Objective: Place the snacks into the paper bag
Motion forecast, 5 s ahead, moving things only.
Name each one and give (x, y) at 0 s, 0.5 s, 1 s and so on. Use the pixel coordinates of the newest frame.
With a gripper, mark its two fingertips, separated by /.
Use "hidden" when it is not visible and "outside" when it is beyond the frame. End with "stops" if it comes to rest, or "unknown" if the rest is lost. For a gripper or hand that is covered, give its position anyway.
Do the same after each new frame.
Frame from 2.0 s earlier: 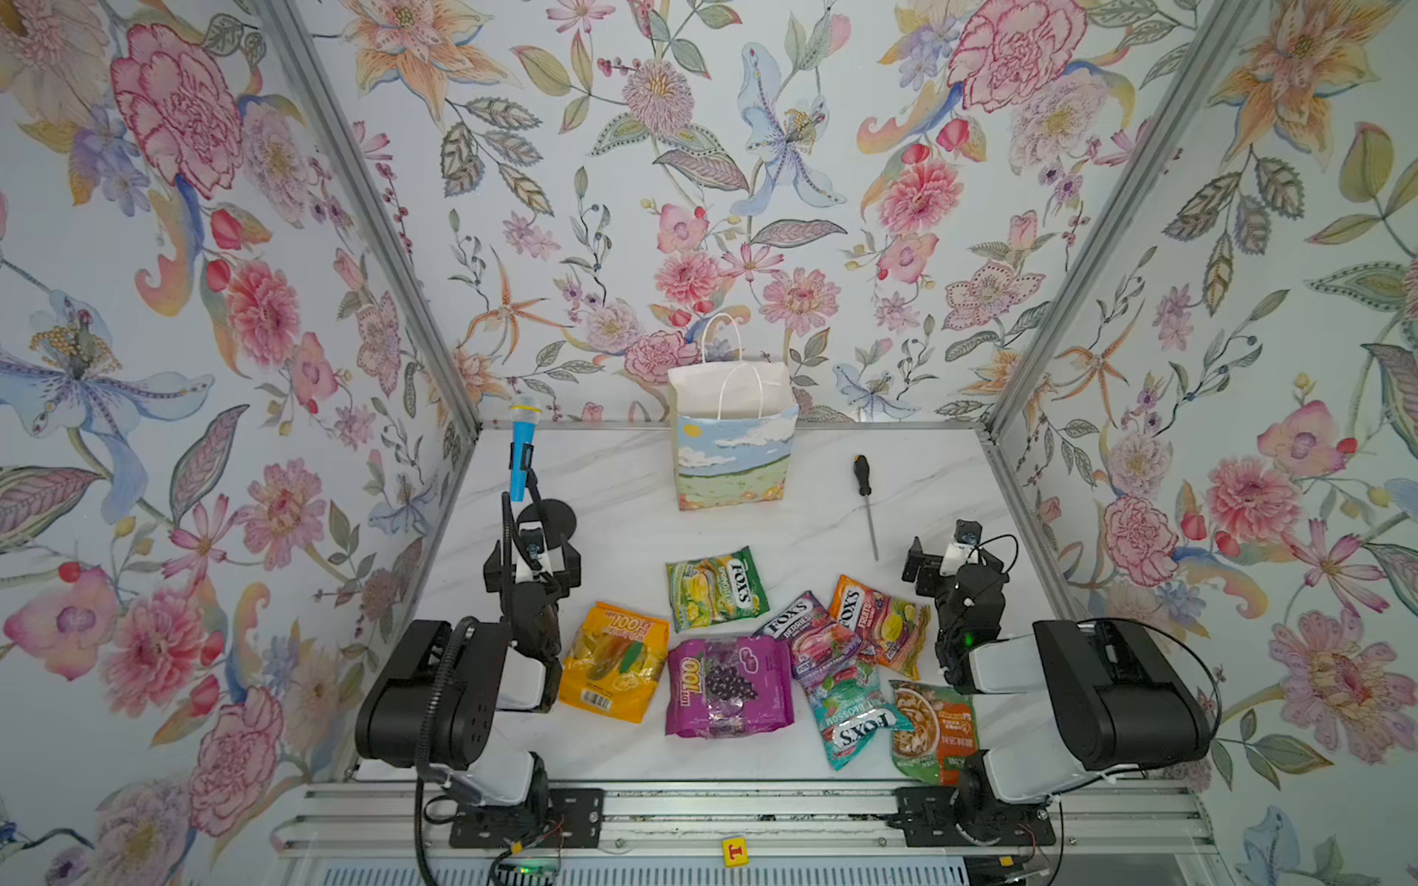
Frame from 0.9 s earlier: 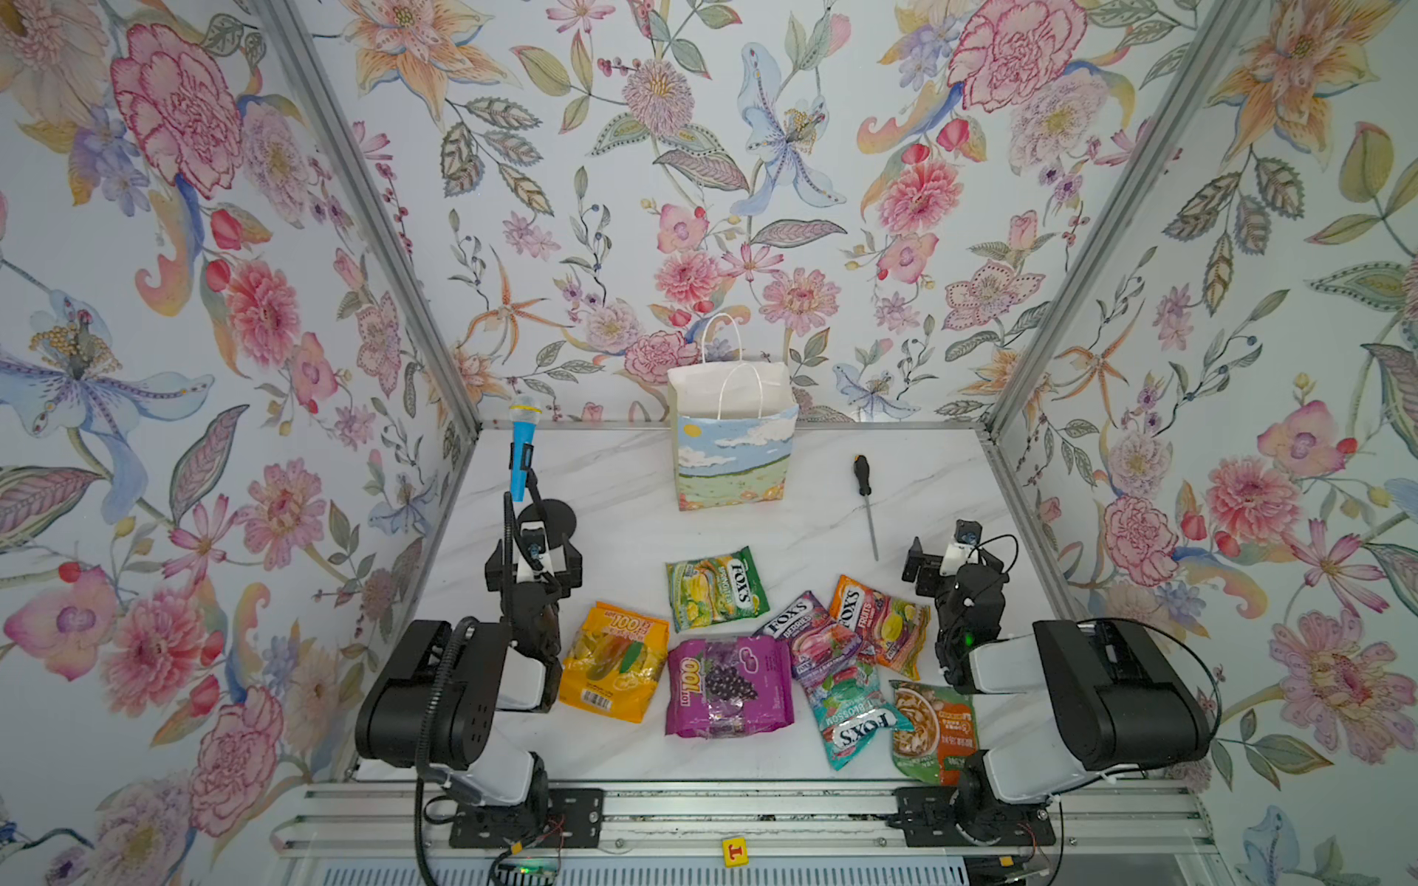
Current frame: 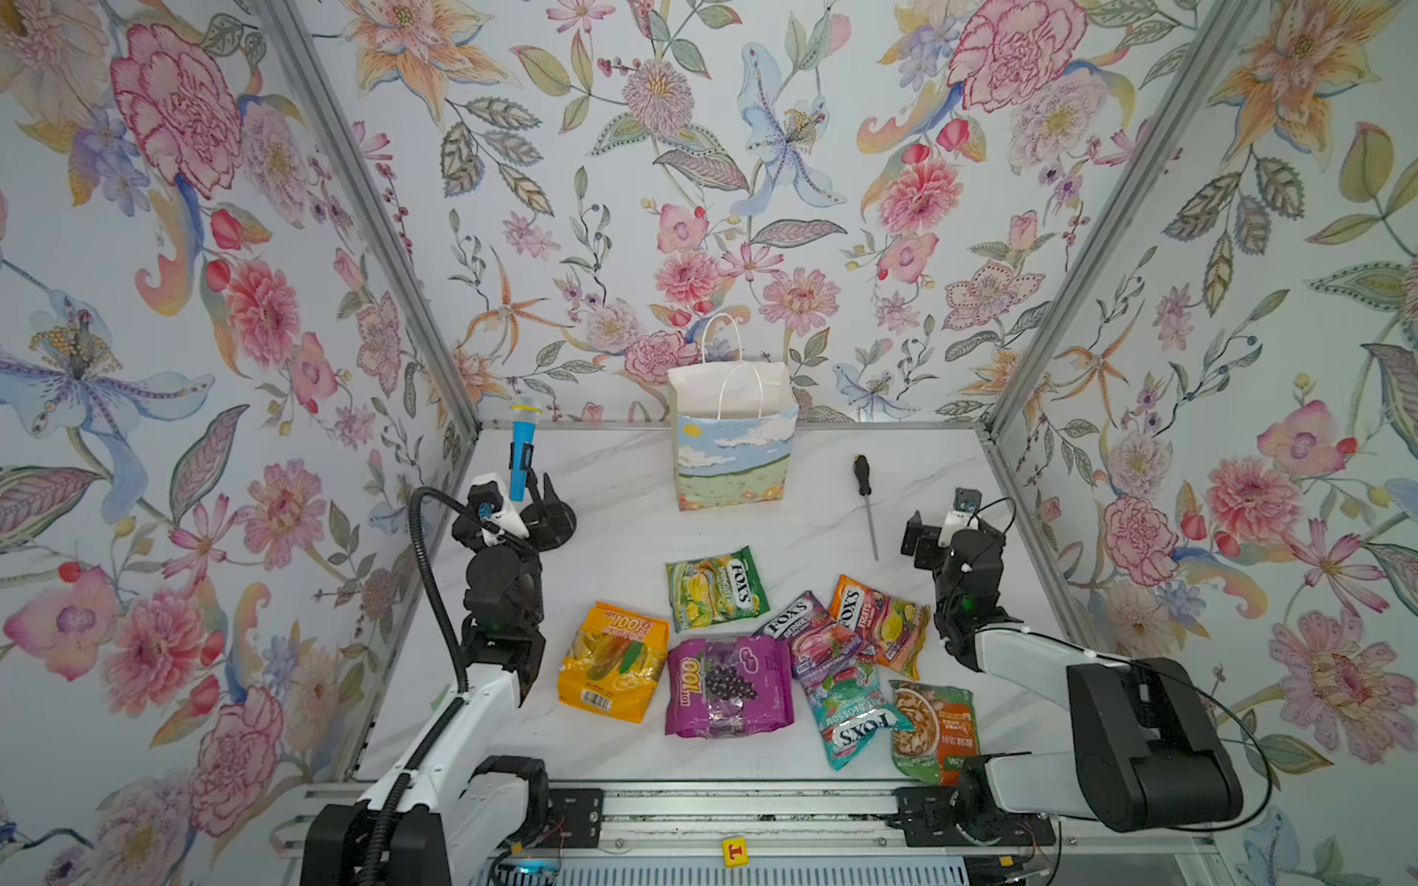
paper bag with landscape print: (731, 436) (731, 436) (731, 436) (731, 436) (731, 436) (731, 436) (725, 443) (715, 452) (687, 472) (656, 472) (641, 473)
robot's left gripper: (483, 492)/(548, 477) (498, 448)/(559, 434) (582, 384)/(637, 381) (655, 373)/(696, 377) (661, 386)/(694, 390) (672, 392)/(686, 394) (675, 397)/(676, 397) (661, 410)/(662, 410) (621, 428)/(622, 428) (584, 440)/(585, 440) (552, 464)/(584, 452)
robot's right gripper: (919, 514)/(980, 522) (916, 491)/(970, 511) (890, 506)/(944, 520) (876, 518)/(930, 530) (873, 521)/(926, 533) (872, 521)/(925, 533) (871, 522)/(924, 533) (868, 525)/(920, 536) (862, 523)/(913, 533) (848, 529)/(898, 538) (840, 526)/(888, 536)

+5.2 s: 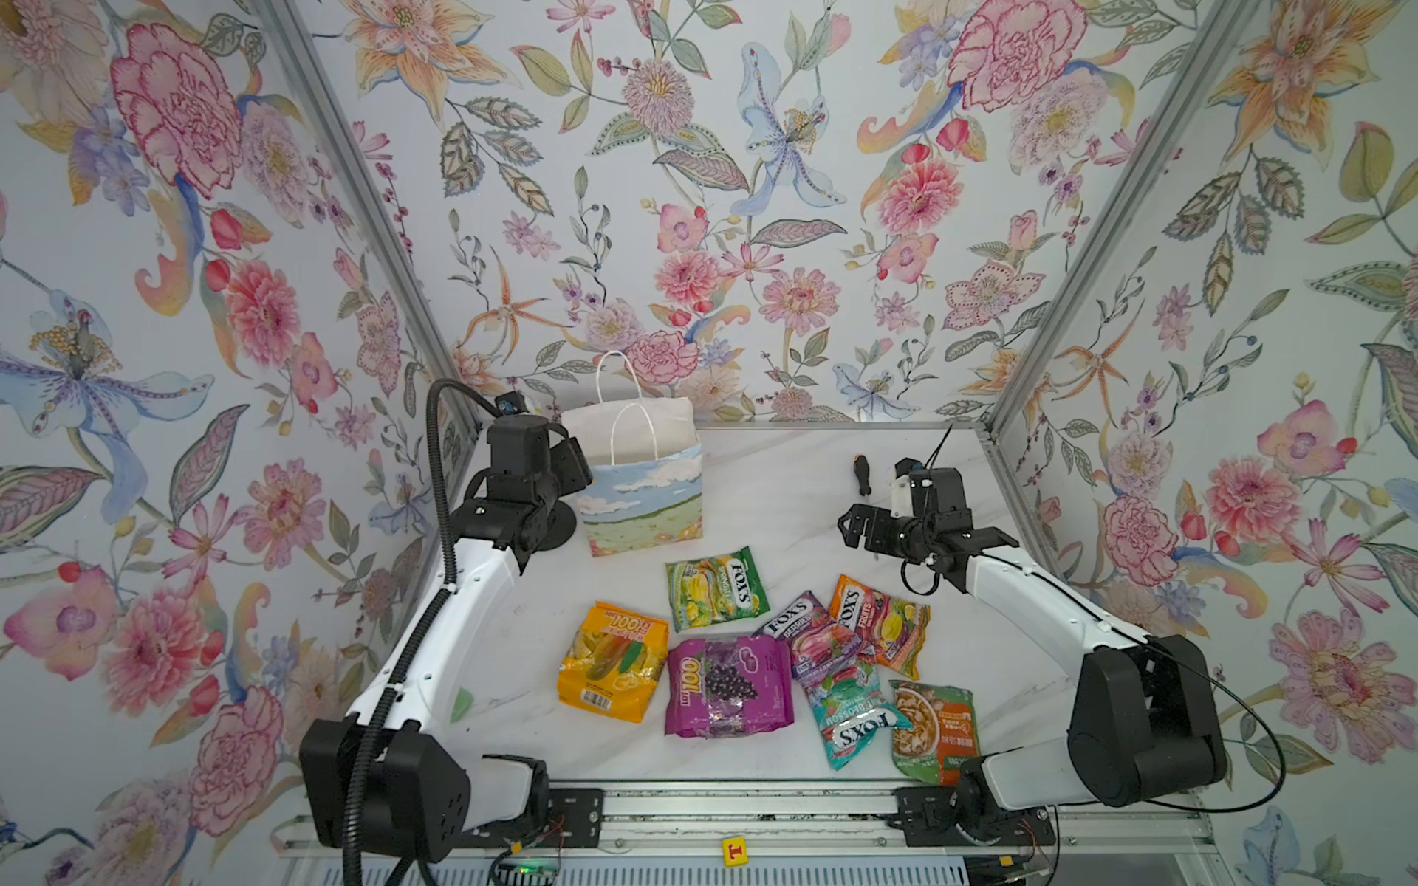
robot's left gripper: (537, 462)/(578, 449) (542, 385)/(589, 388) (560, 388)/(603, 401) (563, 396)/(605, 413) (563, 399)/(602, 414) (575, 404)/(601, 415) (588, 410)/(594, 412) (572, 419)/(578, 420) (556, 442)/(584, 442) (547, 391)/(586, 393) (563, 408)/(597, 412)

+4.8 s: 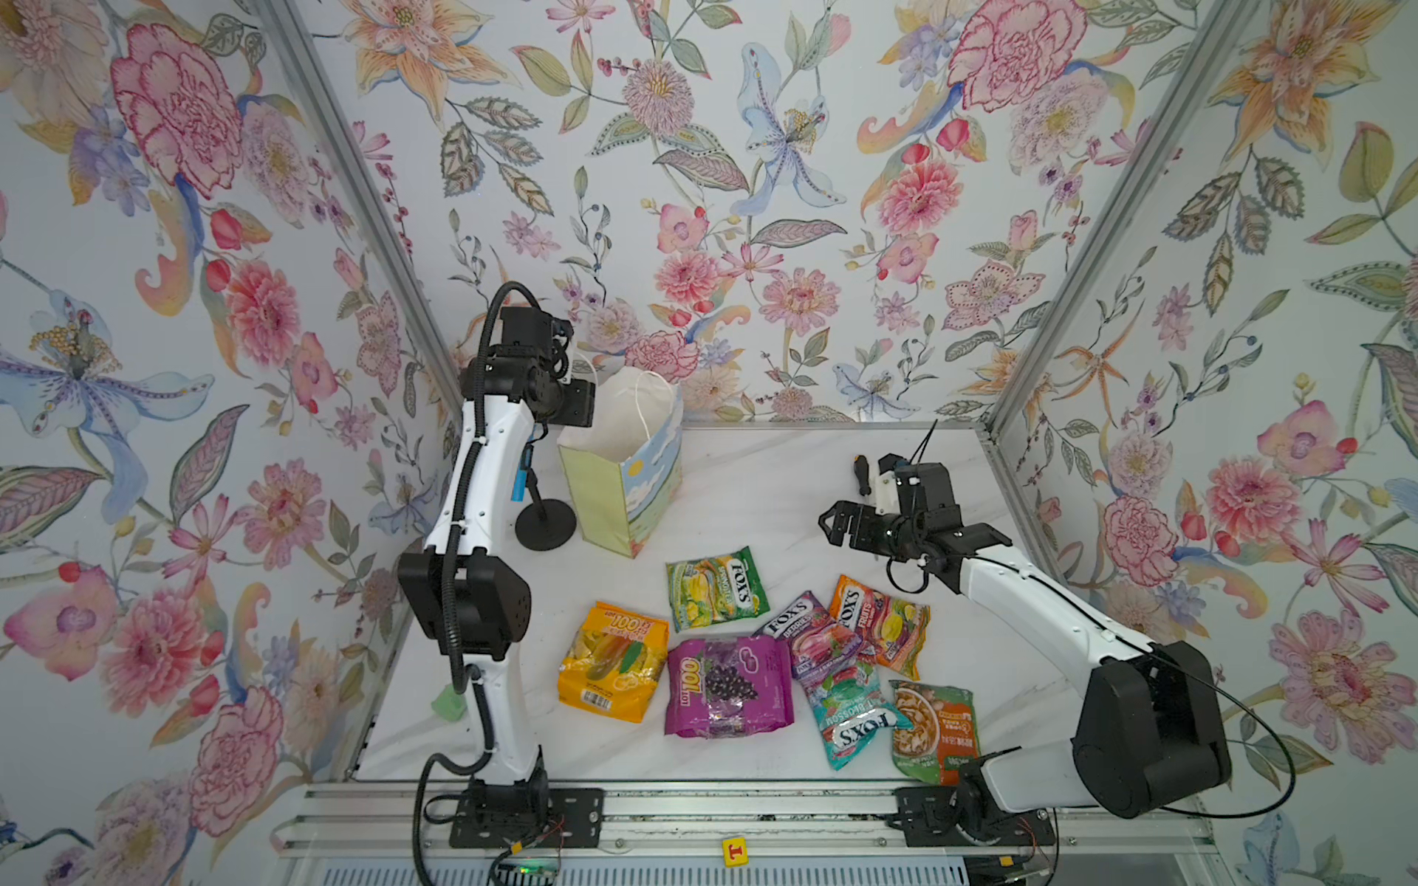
purple grape snack pouch: (729, 684) (729, 684) (729, 684) (729, 684) (729, 684) (729, 684) (730, 675) (739, 622) (753, 539) (753, 455) (753, 370)
robot's left gripper: (558, 405)/(594, 408) (566, 402)/(596, 406) (577, 407)/(595, 409) (587, 411)/(592, 411) (592, 425)/(596, 425) (589, 422)/(591, 423) (592, 422)/(593, 423) (593, 428)/(594, 428) stops
robot's right gripper: (820, 521)/(867, 531) (823, 523)/(869, 532) (800, 553)/(838, 557) (777, 625)/(798, 628) (782, 676)/(798, 680) (785, 686)/(799, 690) (782, 682)/(783, 682) (769, 606)/(770, 607) (754, 510)/(755, 510) (762, 400)/(763, 400) (761, 314)/(762, 314)

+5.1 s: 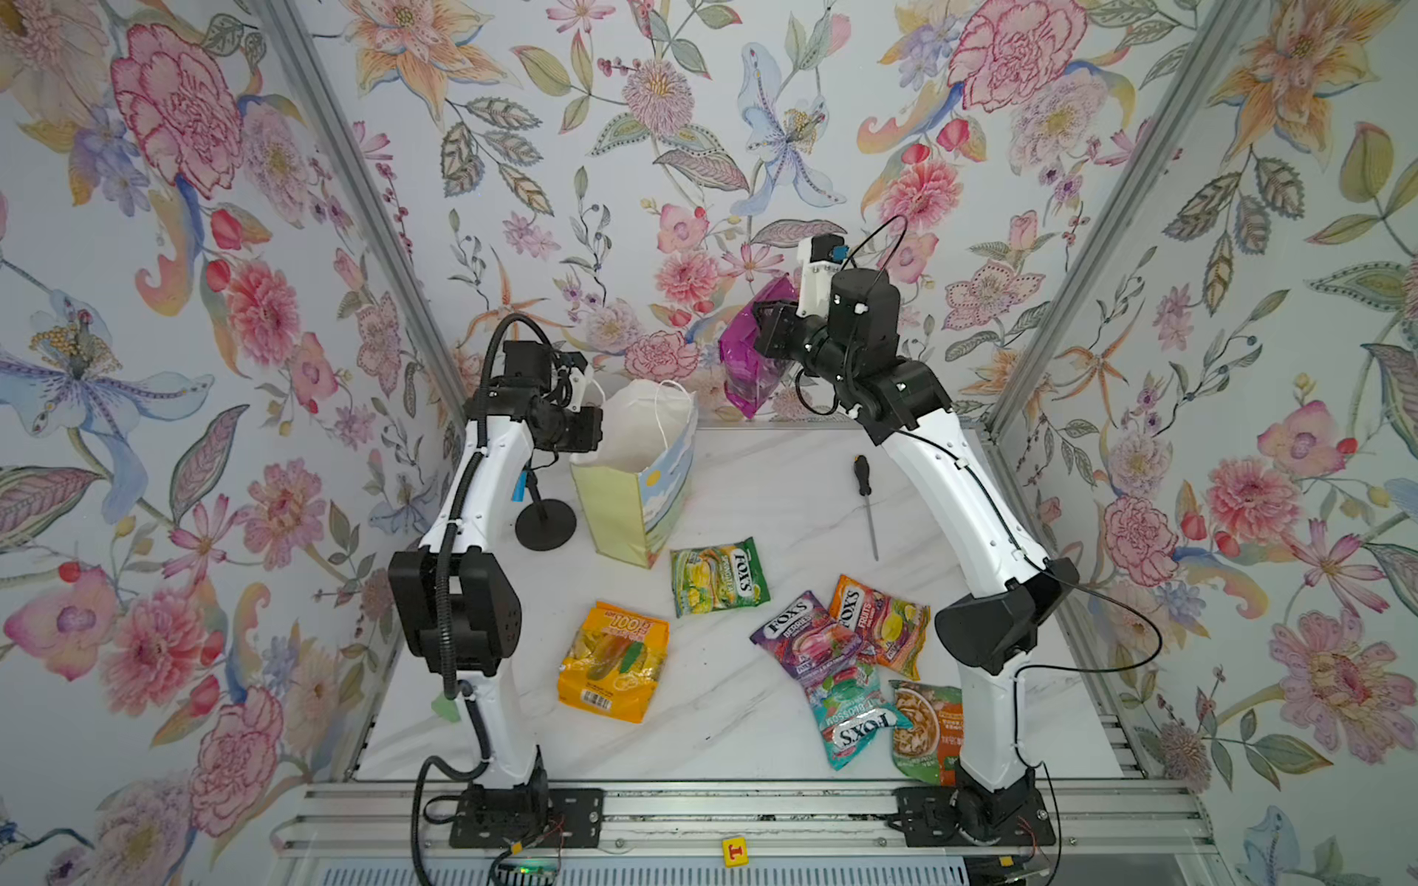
purple grape snack pouch: (753, 348) (736, 342) (703, 317) (674, 326) (638, 363) (633, 389) (636, 402) (646, 415) (657, 436) (659, 452) (645, 471)
robot's right gripper: (756, 305)/(757, 305) (739, 305)/(740, 305) (706, 271)/(707, 271) (669, 282)/(670, 282) (638, 309)/(639, 309) (631, 352)/(632, 352) (639, 351)/(640, 351) (646, 377)/(647, 377) (658, 402)/(659, 402) (665, 412)/(667, 412) (660, 386)/(672, 389)

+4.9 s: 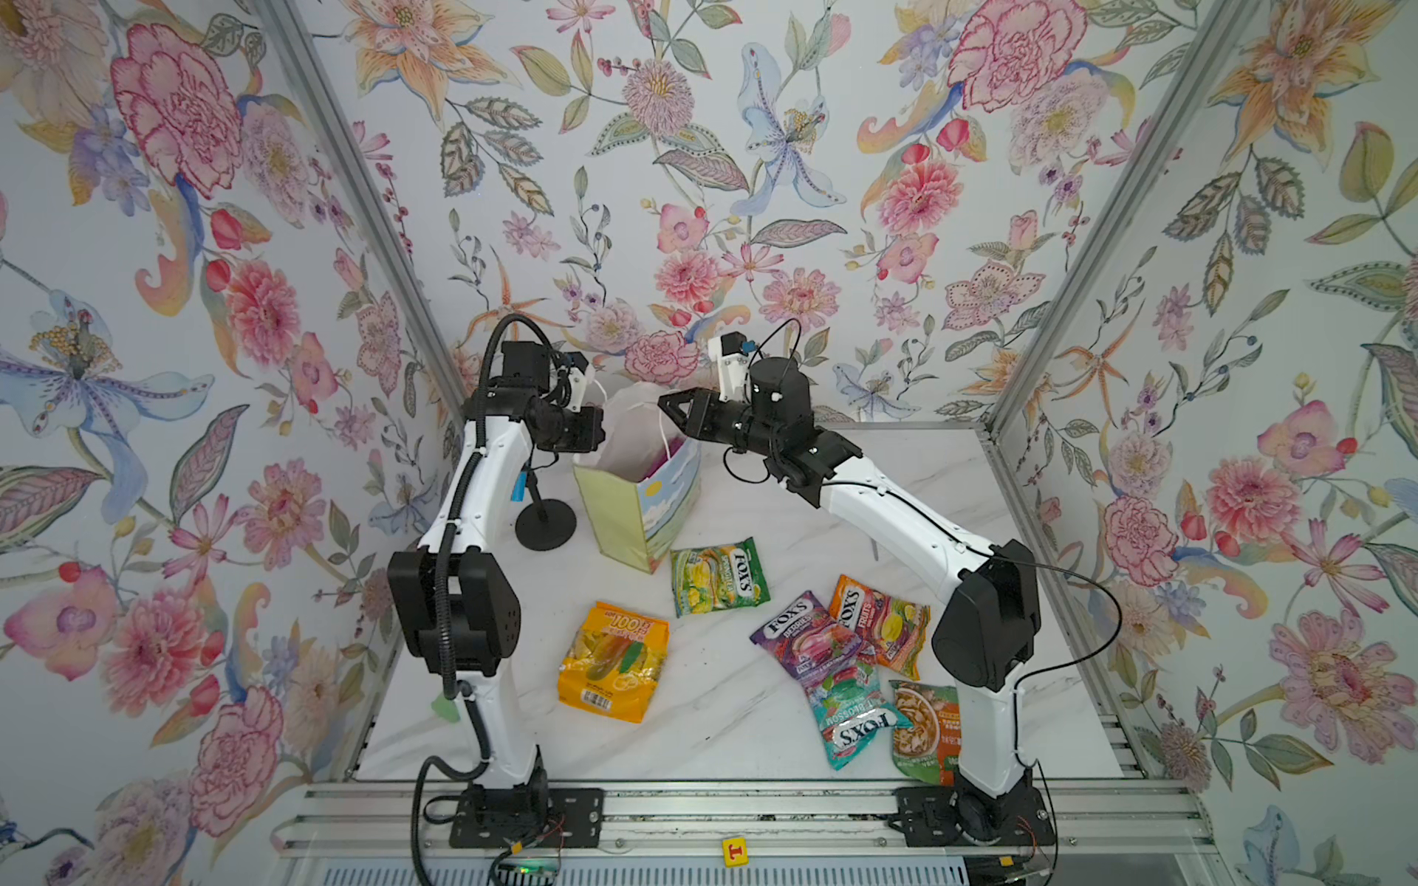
green-yellow Fox's candy packet: (718, 576) (718, 576) (718, 576) (718, 576) (718, 576) (718, 565) (718, 548) (714, 485) (707, 393) (697, 321) (669, 332)
robot's right gripper: (660, 400)/(669, 402) (671, 376)/(688, 380) (740, 495)/(762, 498) (772, 552)/(794, 558) (755, 566)/(774, 571) (745, 571)/(760, 577) (745, 558)/(746, 558) (741, 462)/(742, 462) (738, 358)/(739, 358) (701, 293)/(702, 293) (668, 298)/(669, 298)

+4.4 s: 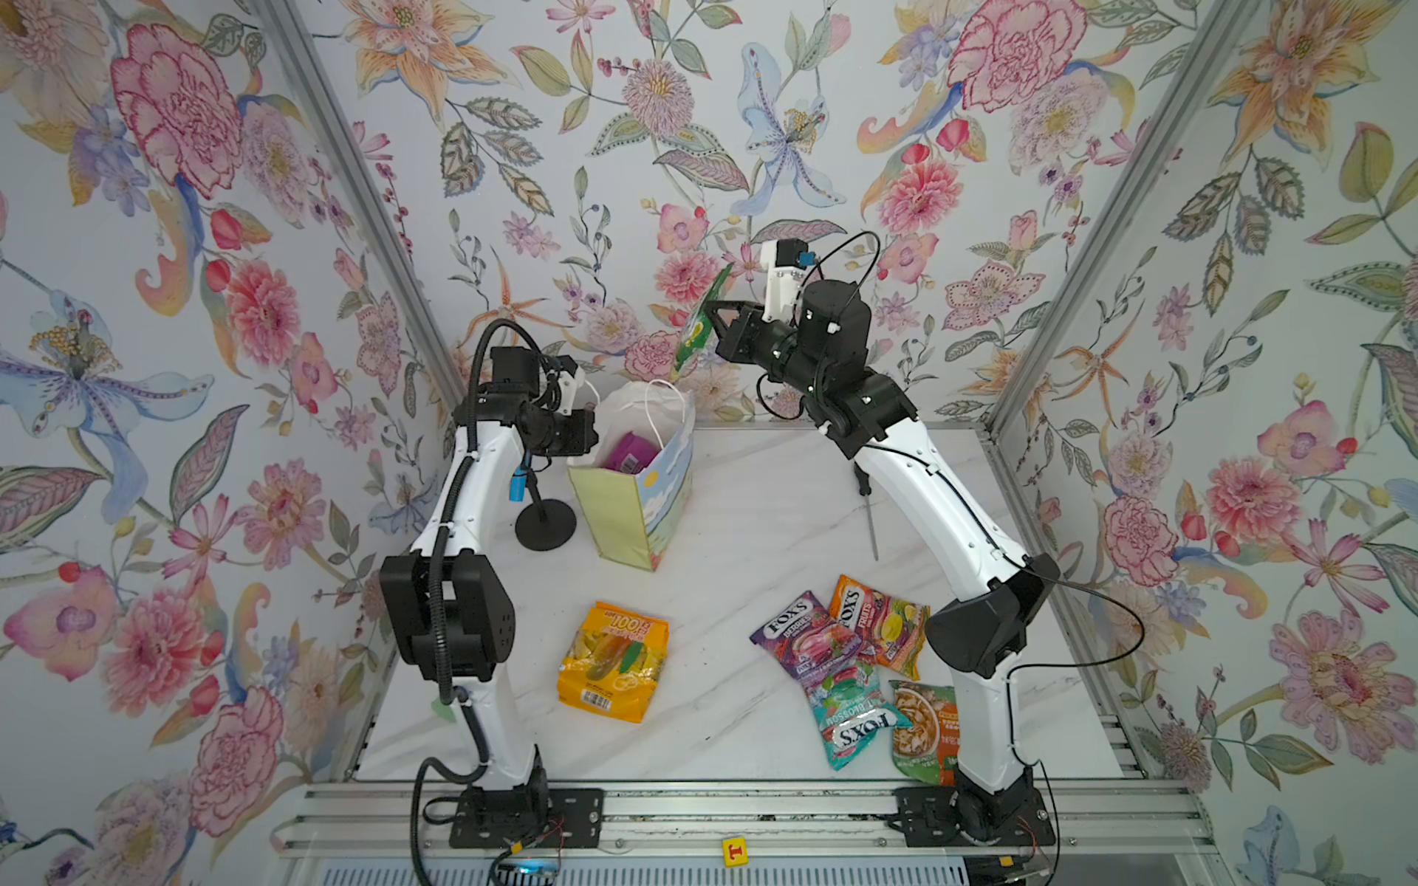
green-yellow Fox's candy packet: (702, 319) (674, 330) (646, 341) (625, 368) (617, 403) (612, 422) (612, 434) (616, 457) (620, 467) stops
robot's right gripper: (707, 304)/(708, 304) (678, 294)/(680, 294) (658, 293)/(659, 293) (615, 331)/(616, 331) (608, 389)/(609, 389) (606, 389)/(607, 389) (610, 402)/(611, 402) (601, 382)/(620, 382) (629, 363)/(650, 363) (750, 461)/(776, 460) (828, 582)/(854, 589)

